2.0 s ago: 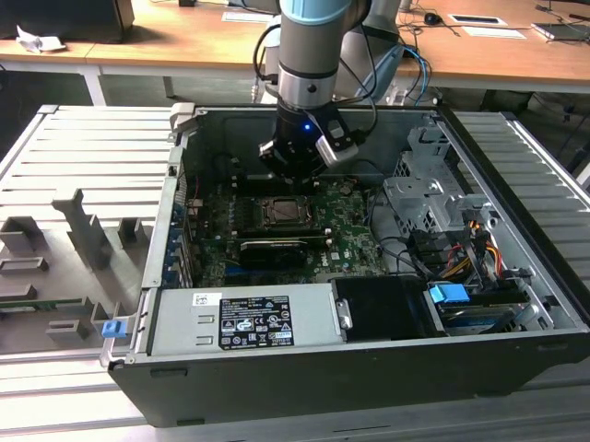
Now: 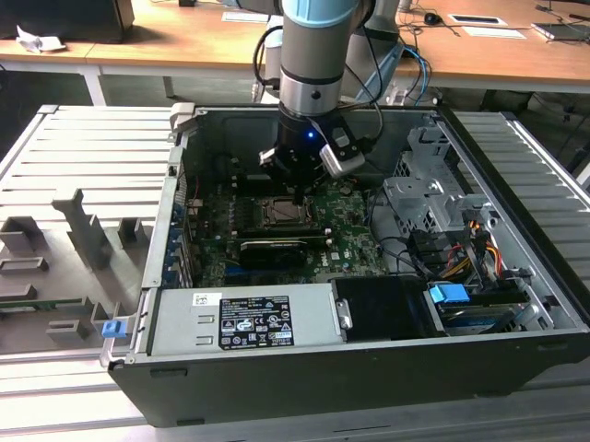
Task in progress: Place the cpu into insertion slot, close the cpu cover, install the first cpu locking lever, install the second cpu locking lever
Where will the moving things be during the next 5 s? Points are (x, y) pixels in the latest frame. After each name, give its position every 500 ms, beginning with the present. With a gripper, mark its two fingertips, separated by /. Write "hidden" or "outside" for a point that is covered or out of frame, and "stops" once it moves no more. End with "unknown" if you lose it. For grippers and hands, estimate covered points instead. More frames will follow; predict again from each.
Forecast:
gripper: (297, 206)/(297, 206) (298, 201)/(297, 201) (298, 203)/(298, 203) (293, 219)/(293, 219) (292, 219)/(292, 219) (289, 220)/(288, 220) (285, 221)/(284, 221) (277, 222)/(277, 222) (274, 226)/(274, 226) (270, 227)/(270, 227) (268, 228)/(268, 228)

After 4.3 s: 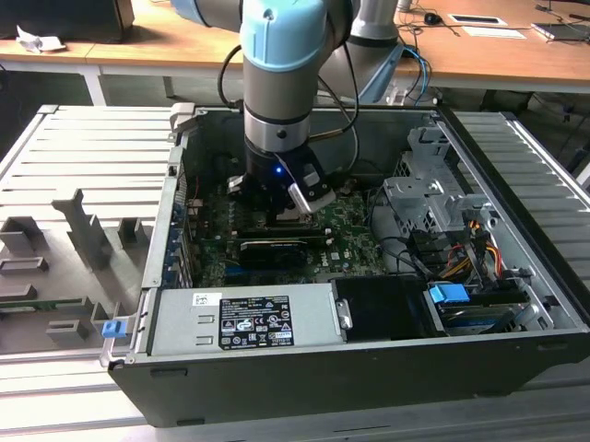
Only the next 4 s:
gripper: (271, 226)/(271, 226) (269, 228)/(269, 228) (264, 229)/(264, 229) (264, 230)/(264, 230) (263, 231)/(263, 231) (261, 231)/(261, 231) (260, 231)/(260, 231) (260, 224)/(260, 224) (260, 219)/(260, 219)

